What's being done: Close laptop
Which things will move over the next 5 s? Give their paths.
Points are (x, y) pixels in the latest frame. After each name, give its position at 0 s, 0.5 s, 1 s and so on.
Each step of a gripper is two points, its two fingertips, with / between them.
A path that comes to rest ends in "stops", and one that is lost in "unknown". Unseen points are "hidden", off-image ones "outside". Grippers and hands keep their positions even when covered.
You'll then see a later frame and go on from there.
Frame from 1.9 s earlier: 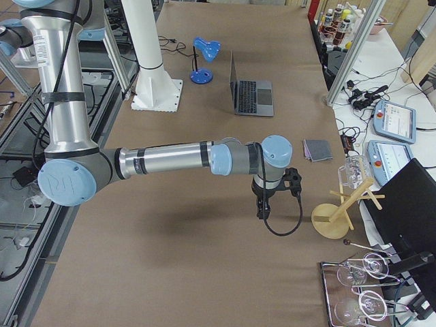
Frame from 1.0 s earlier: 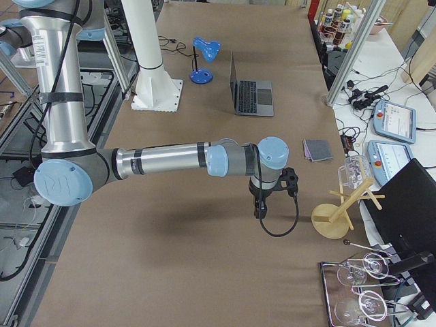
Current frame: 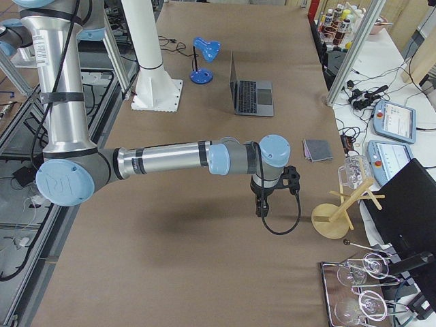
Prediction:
robot's left gripper: outside outside outside (257, 3)/(257, 8) (258, 28)/(258, 32) (246, 48)/(245, 50) (233, 57)/(233, 57) (223, 61)/(223, 61) (218, 64)/(218, 64) (216, 68)/(216, 68) (226, 64)/(226, 64)
robot's right gripper: (256, 189)/(259, 212) (256, 189)/(260, 212) (260, 183)/(264, 205) (269, 158)/(273, 179) (263, 136)/(266, 155) (241, 121)/(242, 130) (223, 118)/(223, 118) (214, 110)/(214, 110) (212, 100)/(212, 100) (216, 94)/(216, 94) (227, 92)/(227, 92)

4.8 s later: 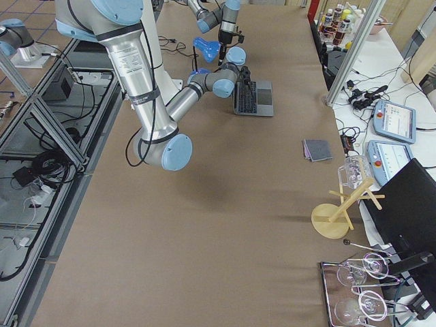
robot's left gripper: (218, 67)/(218, 67) (236, 63)/(236, 63) (249, 64)/(249, 64) (257, 72)/(257, 72) (261, 77)/(261, 77) (261, 82)/(261, 82) (260, 85)/(260, 85) (263, 80)/(263, 80) (269, 62)/(270, 62) (271, 34)/(273, 37) (258, 12)/(259, 18)
robot's right gripper: (221, 93)/(221, 93) (233, 91)/(233, 91) (247, 93)/(247, 93) (259, 97)/(259, 97) (267, 104)/(267, 104) (266, 106)/(266, 106) (269, 100)/(269, 100) (276, 98)/(276, 98) (286, 100)/(287, 107) (296, 123)/(299, 140) (287, 171)/(292, 189)

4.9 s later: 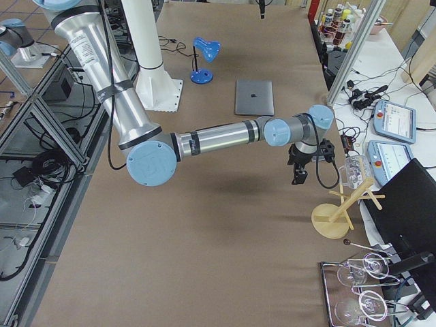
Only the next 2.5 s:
robot's left gripper: (262, 15)/(262, 21) (248, 5)/(248, 11) (243, 1)/(243, 8) outside/(244, 2) stops
robot's right gripper: (291, 161)/(295, 179) (268, 203)/(274, 225) (248, 211)/(253, 234) (248, 204)/(253, 227) (251, 197)/(256, 220) (251, 196)/(256, 219)

